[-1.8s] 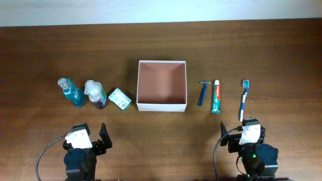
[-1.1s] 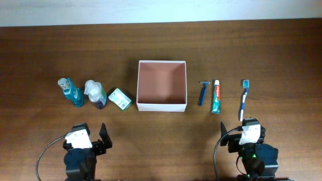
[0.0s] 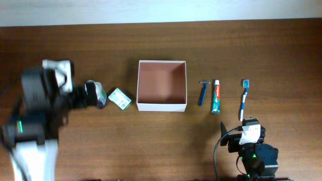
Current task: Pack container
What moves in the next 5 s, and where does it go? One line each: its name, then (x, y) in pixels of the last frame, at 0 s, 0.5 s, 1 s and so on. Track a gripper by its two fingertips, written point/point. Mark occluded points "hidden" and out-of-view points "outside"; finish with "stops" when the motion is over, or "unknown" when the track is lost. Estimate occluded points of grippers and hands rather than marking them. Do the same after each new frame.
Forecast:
teal mouthwash bottle: hidden (72, 93) (72, 93) (72, 94) (72, 88) (87, 58) (154, 58) (176, 74) (180, 74) stops
robot's left gripper: (63, 89)/(93, 85) (47, 77)/(76, 69) (47, 86)/(73, 78) (67, 91)/(80, 87) (65, 90)/(73, 88) (83, 49)/(95, 50) (153, 60)/(161, 62) (174, 72)/(182, 74) (165, 71)/(188, 76) (149, 59)/(175, 64) (76, 62)/(108, 61)

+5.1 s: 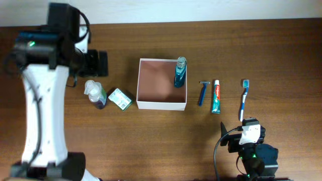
clear pump bottle with purple liquid: (96, 94) (96, 94) (96, 94) (113, 81) (148, 69) (165, 78) (164, 78) stops
green and white soap box: (120, 100) (120, 100) (120, 100) (120, 100) (120, 100) (120, 100) (120, 100) (120, 100) (120, 100) (119, 98) (116, 92)
robot's left gripper: (74, 71)/(105, 70) (83, 91)/(107, 89) (92, 93)/(101, 93) (92, 70)/(102, 70) (144, 60)/(154, 63) (161, 70)/(169, 72) (142, 73)/(161, 76) (96, 79)/(123, 81) (110, 98)/(130, 89) (114, 105)/(129, 96) (109, 109)/(119, 105)

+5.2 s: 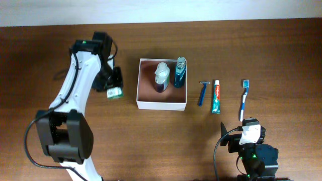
green and white soap box: (114, 89) (144, 70) (147, 78) (149, 85) stops
robot's left gripper: (111, 89)/(122, 87) (139, 67)/(150, 69) (137, 74)/(155, 76) (98, 78)/(120, 77) (62, 79)/(88, 74) (51, 89)/(86, 83) stops
robot's right gripper: (222, 123)/(248, 119) (222, 123)/(248, 119) (222, 123)/(248, 119) (222, 123)/(248, 119) (212, 122)/(235, 114) (211, 113)/(231, 109) (199, 78)/(221, 81) (195, 88)/(207, 90) (199, 93)/(205, 94) (206, 98)/(206, 98) (177, 84)/(177, 84)

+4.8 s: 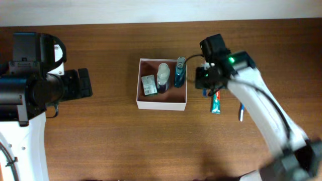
blue razor: (205, 83) hidden hidden hidden hidden hidden hidden hidden hidden hidden (158, 98)
toothpaste tube: (216, 97) hidden (216, 97) (216, 97) (216, 97) (216, 97) (216, 95) (186, 96) hidden (157, 100) (157, 100)
robot's right gripper: (203, 83)/(203, 83) (156, 90)/(156, 90) (159, 96)/(163, 88) (191, 91)/(202, 87) (213, 90)/(227, 93) (211, 94)/(219, 96) (218, 104)/(218, 104) (183, 91)/(183, 91) (156, 93)/(156, 93) (165, 98)/(172, 88) (225, 78)/(240, 79)

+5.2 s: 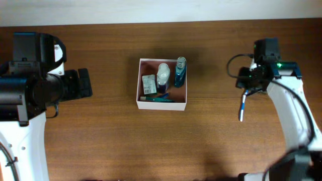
blue and white toothbrush: (244, 100) (244, 100) (243, 104) (205, 90) (164, 91) hidden hidden hidden (161, 99) stops
robot's right gripper: (240, 82)/(254, 86) (239, 95)/(247, 97) (241, 102)/(241, 102) (212, 83)/(212, 83) (158, 92)/(158, 92) (158, 98)/(163, 82) (184, 95)/(208, 72) (225, 123)/(257, 98) (255, 118)/(295, 111) (228, 125)/(256, 121) (219, 132)/(243, 127)

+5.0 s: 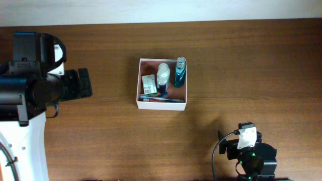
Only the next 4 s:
robot's left gripper: (51, 89)/(86, 83) (51, 89)/(86, 83) (45, 84)/(82, 78) (56, 89)/(88, 83) (76, 127)/(102, 122) stops

